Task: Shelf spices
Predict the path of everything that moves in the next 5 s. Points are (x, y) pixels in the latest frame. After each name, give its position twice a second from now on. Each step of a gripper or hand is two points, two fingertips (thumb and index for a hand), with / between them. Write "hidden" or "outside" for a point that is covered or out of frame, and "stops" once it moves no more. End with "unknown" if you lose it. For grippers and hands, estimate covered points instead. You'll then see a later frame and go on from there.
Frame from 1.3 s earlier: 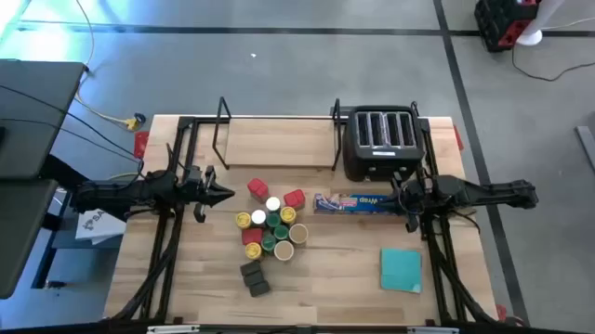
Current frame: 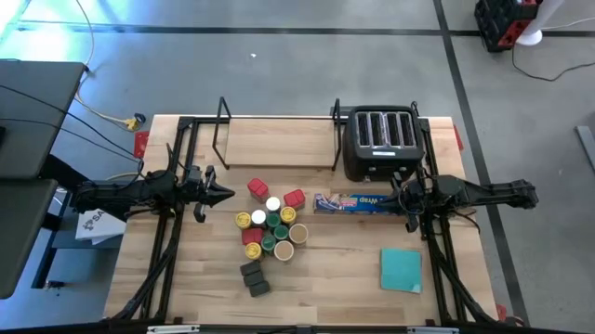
red-lidded spice tin: (295, 200) (295, 200) (295, 200) (295, 200) (295, 200) (295, 200) (295, 200) hidden hidden hidden (306, 142)
robot's left gripper: (235, 194)/(234, 194) (235, 194)/(234, 194) (234, 180)/(234, 180) (228, 165)/(229, 166) (228, 175)/(228, 176) stops
robot's right gripper: (375, 205)/(374, 205) (374, 205)/(374, 205) (393, 193)/(393, 192) (384, 201)/(383, 201) (353, 192)/(353, 191) (300, 201)/(300, 201) (298, 197)/(296, 186) (298, 207)/(293, 192) (296, 206)/(292, 192) (295, 203)/(293, 192) (303, 155)/(304, 143)

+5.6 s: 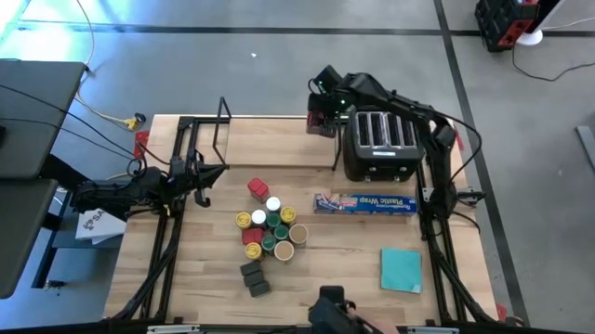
hand on the right: (340, 324)/(350, 309) (339, 313)/(349, 297) (339, 309)/(348, 291) (338, 305)/(350, 287) outside outside outside outside outside outside outside
robot's left gripper: (226, 166)/(226, 167) (226, 166)/(226, 167) (226, 167)/(226, 168) (226, 168)/(226, 169) (226, 168)/(226, 169) (227, 170)/(227, 171) (228, 172)/(228, 173) (229, 173)/(229, 174) (250, 179)/(250, 180) (252, 176)/(252, 180) (251, 175)/(252, 185)
robot's right gripper: (315, 127)/(316, 117) (318, 130)/(318, 120) (318, 127)/(318, 113) (316, 119)/(317, 104) (290, 147)/(290, 130) (301, 203)/(299, 186) (311, 204)/(316, 188) (313, 214)/(315, 199) stops

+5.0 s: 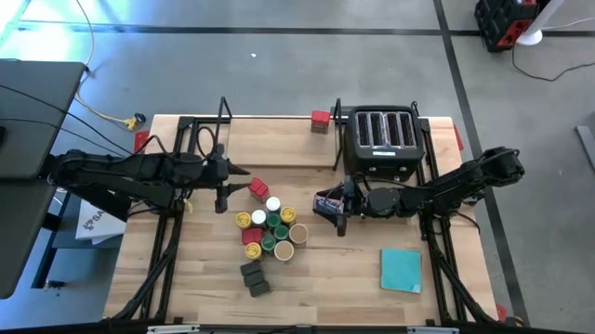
red-lidded spice tin: (258, 190) (258, 190) (258, 190) (258, 190) hidden hidden (272, 167) hidden hidden hidden (316, 135)
robot's left gripper: (251, 175)/(252, 185) (249, 188)/(248, 198) (243, 188)/(242, 201) (260, 181)/(253, 195) (262, 181)/(255, 194) (264, 176)/(261, 187) (291, 147)/(291, 160) (312, 135)/(311, 149) (320, 125)/(320, 139) (316, 126)/(314, 141) (302, 143)/(302, 148)
robot's right gripper: (313, 210)/(316, 195) (313, 209)/(316, 193) (313, 210)/(317, 194) (313, 213)/(316, 197) (314, 216)/(316, 201) (313, 213)/(316, 197) (326, 199)/(330, 183) (330, 198)/(335, 184) stops

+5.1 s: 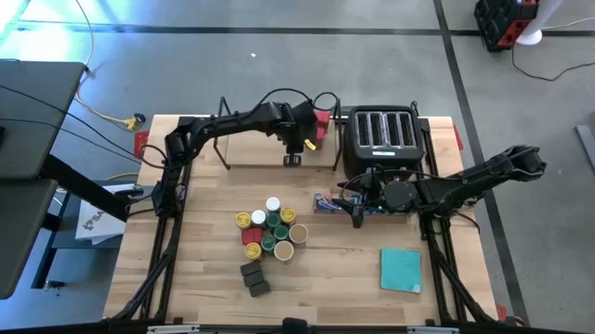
robot's left gripper: (302, 146)/(302, 149) (317, 147)/(317, 148) (323, 141)/(323, 141) (297, 145)/(297, 145) (308, 138)/(308, 138) (304, 135)/(304, 135) (306, 122)/(306, 122) (312, 124)/(312, 124) (310, 121)/(310, 121) (308, 143)/(308, 143) (314, 138)/(314, 138)

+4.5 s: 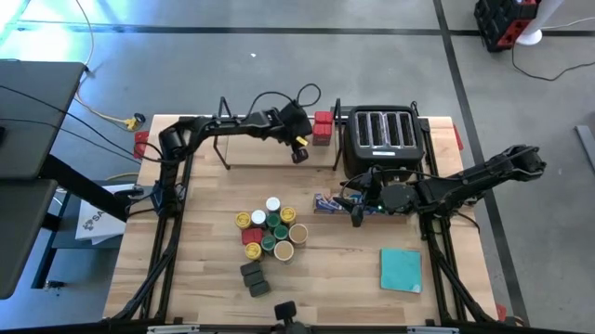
red-lidded spice tin: (252, 238) (252, 238) (252, 238) (252, 238) (252, 238) (252, 238) (252, 238) (255, 236) (263, 231) (265, 230) (267, 227)
yellow-lidded spice jar: (244, 222) (244, 222) (244, 222) (244, 222) (244, 222) (244, 222) (244, 222) (244, 218) (246, 210) stops
robot's left gripper: (308, 143)/(308, 143) (314, 138)/(314, 138) (310, 139)/(310, 139) (285, 163)/(285, 163) (245, 196)/(245, 196) (217, 246)/(218, 248) (236, 240)/(238, 247) (245, 227)/(248, 244) (251, 220)/(255, 237) (254, 217)/(258, 235) (260, 218)/(265, 235)

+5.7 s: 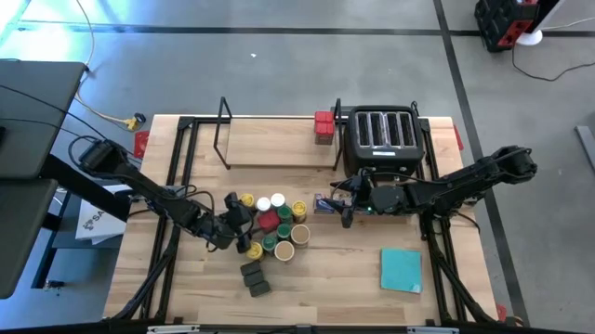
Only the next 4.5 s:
robot's left gripper: (256, 211)/(261, 227) (253, 212)/(255, 229) (263, 218)/(262, 235) (268, 220)/(266, 237) (268, 221)/(267, 234) (269, 213)/(268, 227) (278, 184)/(278, 191) (272, 196)/(272, 202) (261, 202)/(261, 209) (261, 203)/(261, 209)

